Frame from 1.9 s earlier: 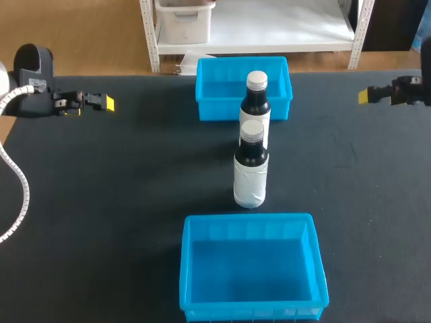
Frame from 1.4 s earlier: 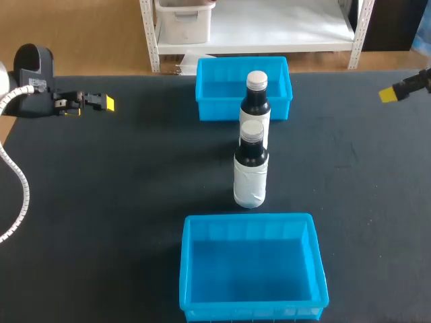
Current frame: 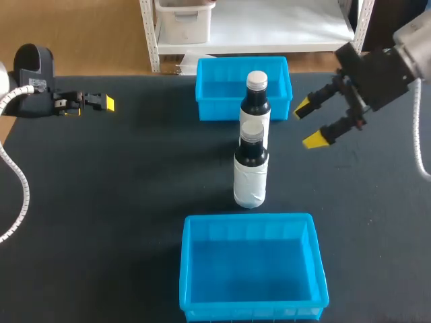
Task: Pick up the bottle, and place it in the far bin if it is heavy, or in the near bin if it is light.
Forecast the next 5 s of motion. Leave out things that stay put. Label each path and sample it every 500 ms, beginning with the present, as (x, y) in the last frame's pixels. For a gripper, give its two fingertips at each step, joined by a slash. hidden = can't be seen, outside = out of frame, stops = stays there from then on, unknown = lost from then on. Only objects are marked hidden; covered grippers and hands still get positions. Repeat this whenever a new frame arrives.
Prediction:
dark bottle with white label and cap: (251, 165) (251, 165) (251, 165) (251, 165) (251, 165) (251, 165) (252, 165) (262, 162) (284, 155) (306, 149) (323, 142)
robot's right gripper: (305, 144)/(296, 117) (274, 153)/(266, 126) (255, 161)/(249, 135) (248, 165)/(244, 138) (246, 163)/(243, 137) (245, 157)/(243, 139) (244, 154)/(242, 141) (253, 148)/(252, 135) (278, 139)/(277, 126) (302, 133)/(302, 121) (319, 125)/(320, 113)

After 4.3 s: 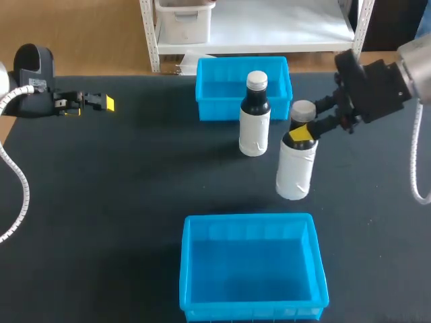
dark bottle with white label and cap: (298, 151) (318, 145) (331, 139) (343, 132) (359, 111) (375, 90) (353, 59) (308, 43) (269, 40) (242, 46) (233, 53)
robot's right gripper: (292, 135)/(292, 123) (313, 129)/(314, 116) (326, 122)/(326, 109) (340, 119)/(336, 106) (360, 111)/(353, 98) (379, 79)/(376, 68) (351, 38)/(351, 28) (303, 21)/(306, 12) (263, 22)/(266, 13) (233, 29)/(236, 21) (221, 36)/(225, 27)

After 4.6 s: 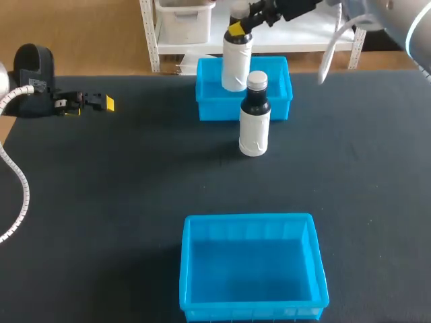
dark bottle with white label and cap: (237, 48) (232, 55) (227, 61) (224, 66) stops
robot's right gripper: (230, 31)/(233, 22) (220, 38)/(223, 28) (215, 47)/(220, 37) (215, 53)/(220, 43) (215, 57)/(221, 43) (232, 54)/(242, 36) (291, 63)/(291, 47) (315, 79)/(307, 63) (287, 93)/(279, 74) (272, 100)/(265, 80) (258, 107)/(253, 86)

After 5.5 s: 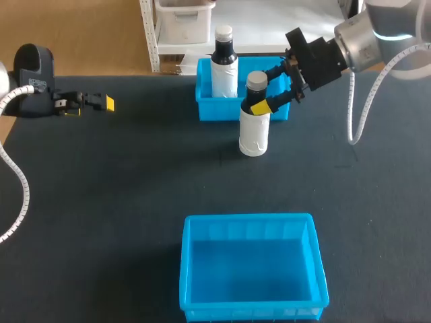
dark bottle with white label and cap: (255, 115) (255, 115) (256, 116) (271, 108) (309, 102) (328, 110) (325, 123) (297, 144) (260, 170) (235, 194) (228, 213)
robot's right gripper: (252, 111)/(248, 90) (252, 107)/(248, 91) (251, 103)/(248, 93) (265, 92)/(262, 83) (304, 83)/(301, 75) (331, 84)/(326, 75) (323, 105)/(315, 93) (297, 127)/(285, 114) (258, 154)/(241, 141) (232, 182)/(212, 170) (229, 202)/(207, 191)

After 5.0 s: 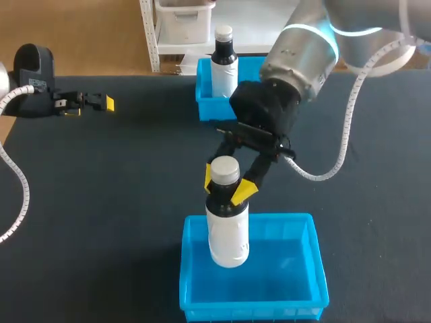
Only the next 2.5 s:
dark bottle with white label and cap: (228, 213) (228, 222) (230, 226) (230, 228) (231, 231) (231, 233)
robot's right gripper: (229, 202)/(207, 191) (230, 211)/(207, 202) (231, 217)/(209, 208) (229, 221)/(206, 212) (250, 216)/(207, 201) (289, 169)/(255, 156)

